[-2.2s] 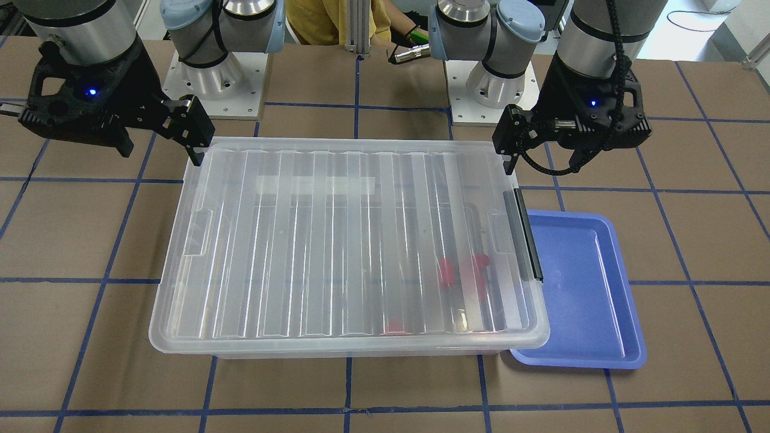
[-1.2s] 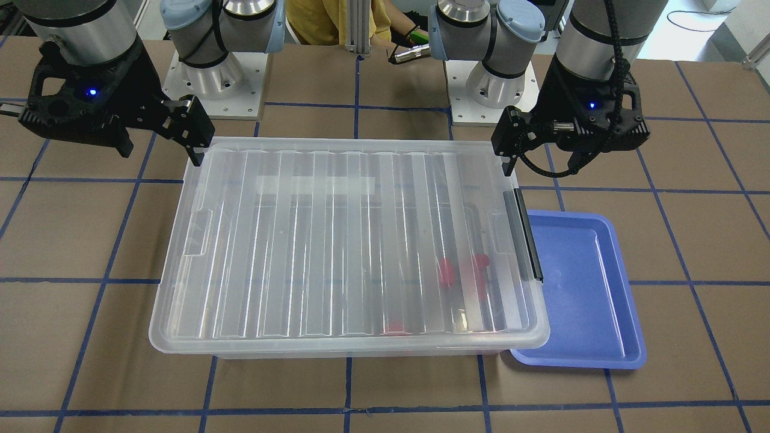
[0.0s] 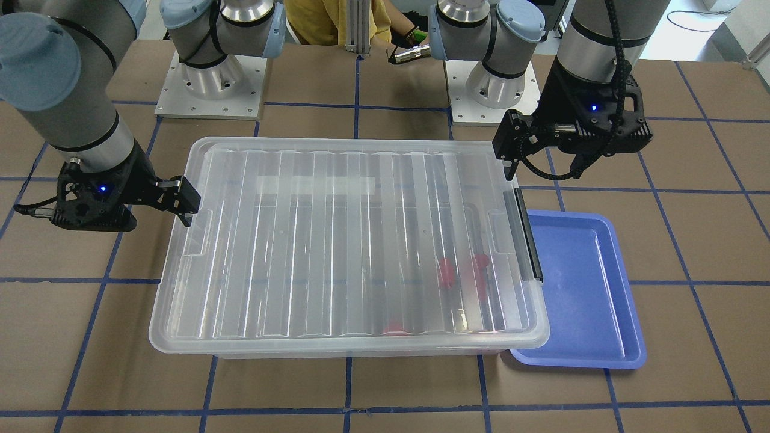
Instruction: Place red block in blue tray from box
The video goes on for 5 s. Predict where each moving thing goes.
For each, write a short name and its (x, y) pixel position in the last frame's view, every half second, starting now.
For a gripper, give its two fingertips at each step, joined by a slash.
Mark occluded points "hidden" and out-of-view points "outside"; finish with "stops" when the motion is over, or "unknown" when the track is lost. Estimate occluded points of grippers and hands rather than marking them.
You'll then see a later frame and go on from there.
clear plastic box lid: (349, 241) (338, 241) (327, 241) (316, 241) (293, 241) (274, 241) (255, 240) (235, 238) (224, 238) (217, 237) (217, 237)
robot's left gripper: (569, 175)/(510, 176) (568, 176)/(510, 177) (568, 176)/(509, 177) (568, 176)/(509, 177) (567, 176)/(509, 177) (565, 178)/(507, 180) (528, 209)/(472, 211) (491, 221)/(440, 222) (485, 234)/(435, 234) (482, 241)/(434, 239) (473, 260)/(427, 259)
robot's right gripper: (188, 221)/(132, 219) (189, 239)/(135, 238) (182, 245)/(127, 244) (151, 247)/(96, 244) (122, 247)/(68, 242) (103, 246)/(49, 241) (79, 244)/(26, 237) (62, 242)/(8, 235) (52, 241)/outside (41, 237)/outside (18, 216)/outside

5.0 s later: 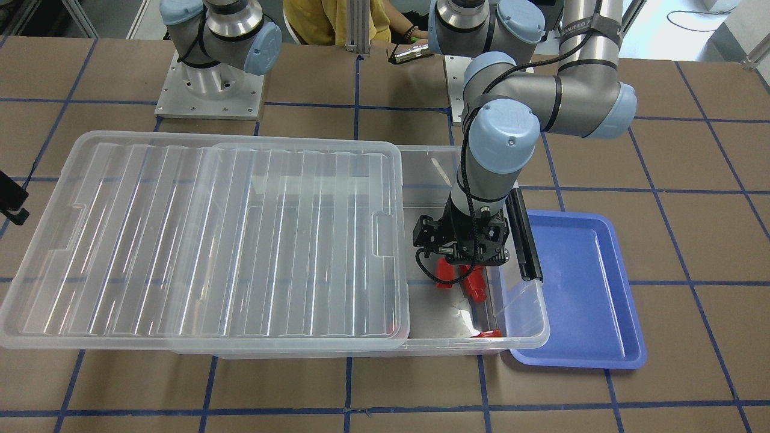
robot's left gripper: (473, 260)/(427, 258) (470, 271)/(425, 268) (471, 277)/(428, 274) (468, 282)/(426, 280) (463, 283)/(422, 282) (458, 284)/(420, 283) (458, 284)/(419, 283) (457, 283)/(417, 283) (454, 283)/(414, 282) stops
robot's right gripper: (19, 218)/outside outside (52, 130)/outside (170, 158)/(100, 145) (192, 176)/(124, 164) stops

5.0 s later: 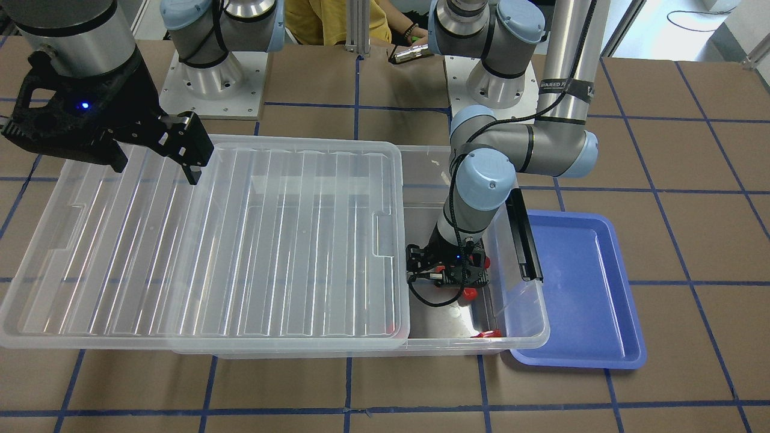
red block: (444, 273) (443, 273) (442, 273) (442, 272) (443, 271) (444, 269) (473, 253) (550, 237) (596, 257) (587, 272) (569, 276)
robot's left gripper: (451, 284)/(412, 284) (449, 285)/(410, 284) (452, 284)/(413, 283) (452, 283)/(413, 281) (446, 285)/(418, 284) (443, 282)/(427, 281) (472, 246)/(454, 246) (556, 235)/(538, 237) (609, 266)/(594, 267) (586, 276)/(572, 277) (608, 273)/(571, 276)
robot's right gripper: (194, 179)/(126, 167) (194, 179)/(126, 167) (194, 179)/(126, 167) (194, 179)/(126, 167) (194, 178)/(126, 167) (194, 179)/(127, 167) (194, 179)/(126, 167) (191, 180)/(123, 169) (94, 184)/(21, 177) outside outside

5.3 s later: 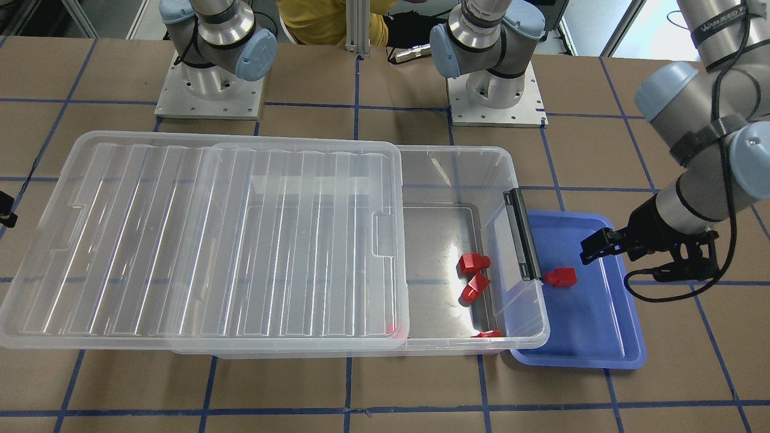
clear plastic box lid: (217, 237) (217, 237) (232, 238) (250, 239) (268, 241) (295, 241) (321, 241) (345, 241) stops
robot's left gripper: (622, 260)/(580, 263) (618, 216)/(567, 217) (578, 184)/(523, 181) (554, 176)/(497, 173) (566, 167)/(508, 166) stops
robot's right gripper: (10, 222)/outside (24, 227)/outside (51, 233)/outside (76, 239)/(23, 239) (103, 244)/(50, 244) (132, 248)/(80, 248) (155, 251)/(102, 250) (164, 252)/(112, 250) (159, 254)/(106, 252) (118, 239)/(57, 235) (114, 175)/(49, 172)

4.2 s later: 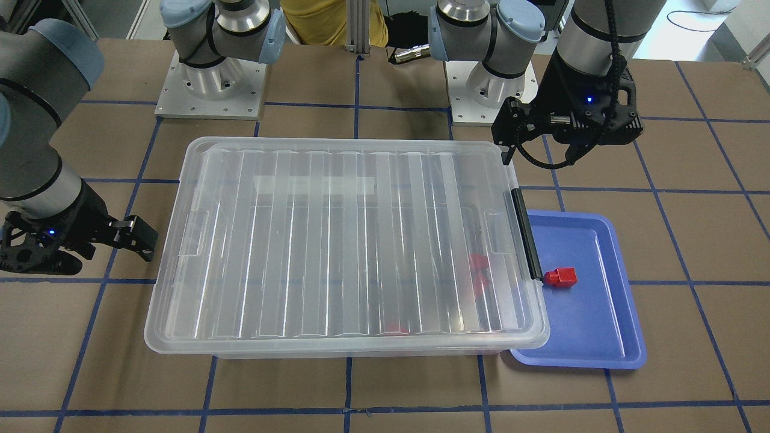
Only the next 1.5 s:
robot's right gripper: (148, 256)/(93, 253) (109, 217)/(46, 214) (132, 170)/(67, 165) (204, 172)/(142, 165)

